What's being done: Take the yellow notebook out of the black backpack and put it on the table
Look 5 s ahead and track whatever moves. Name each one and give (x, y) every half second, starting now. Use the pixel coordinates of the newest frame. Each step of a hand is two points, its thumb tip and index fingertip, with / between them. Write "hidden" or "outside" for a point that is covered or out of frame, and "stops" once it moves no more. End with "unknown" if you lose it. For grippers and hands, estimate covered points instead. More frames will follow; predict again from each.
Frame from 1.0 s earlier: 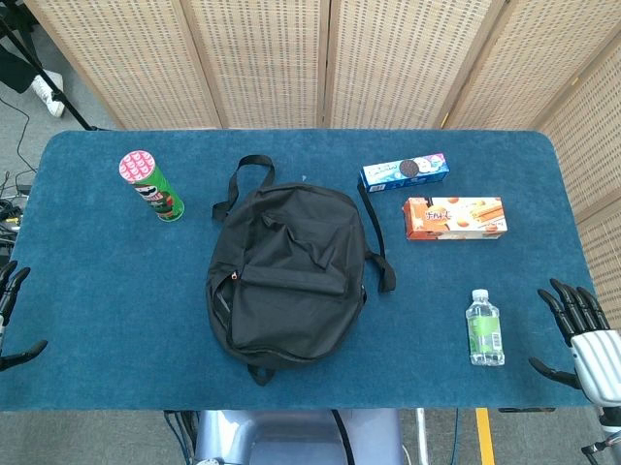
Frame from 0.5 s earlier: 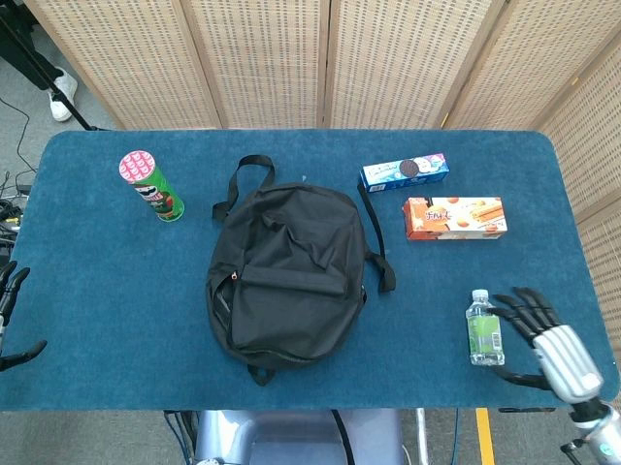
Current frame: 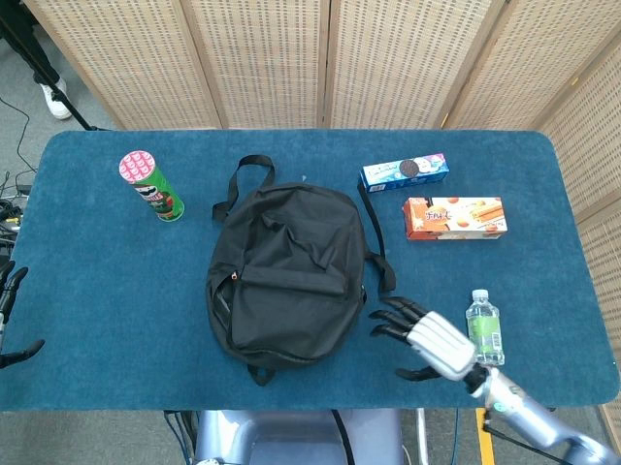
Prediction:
left robot hand: (44, 341)/(27, 268) (42, 339)/(23, 266) (40, 338)/(22, 265) (39, 338)/(19, 265) (43, 340)/(25, 267) (95, 337)/(100, 266) (178, 351)/(199, 284) (249, 333)/(272, 294) (274, 335)/(305, 292) (287, 327)/(319, 284) (294, 316)/(326, 276)
right robot hand: (396, 371)/(371, 333) (355, 357)/(337, 332) (339, 359)/(322, 336) (334, 357)/(319, 337) (315, 336)/(308, 318) (320, 288)/(311, 264) (321, 280)/(314, 258) (317, 273)/(308, 253) (315, 265)/(307, 245) (321, 260)/(315, 240) (324, 260)/(318, 238)

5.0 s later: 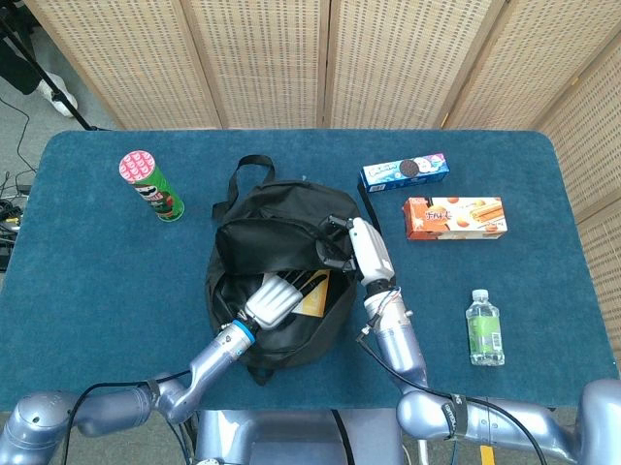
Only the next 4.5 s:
yellow and white notebook: (296, 277) (296, 273) (295, 267) (291, 266) (268, 271) (179, 293) (123, 272) (125, 280) (144, 275) (152, 274)
left robot hand: (294, 316)/(326, 276) (295, 310)/(325, 273) (295, 302)/(316, 280) (289, 296)/(305, 285) (251, 295)/(268, 284) (161, 270)/(176, 264) (105, 248)/(117, 243) (117, 255)/(130, 237) (135, 265)/(142, 215) (130, 273)/(132, 201)
right robot hand: (324, 260)/(318, 238) (324, 258)/(317, 236) (330, 256)/(323, 233) (341, 250)/(336, 228) (359, 248)/(355, 228) (368, 255)/(365, 235) (364, 264)/(360, 244) (362, 272)/(358, 249) (356, 296)/(355, 254) (349, 322)/(351, 257)

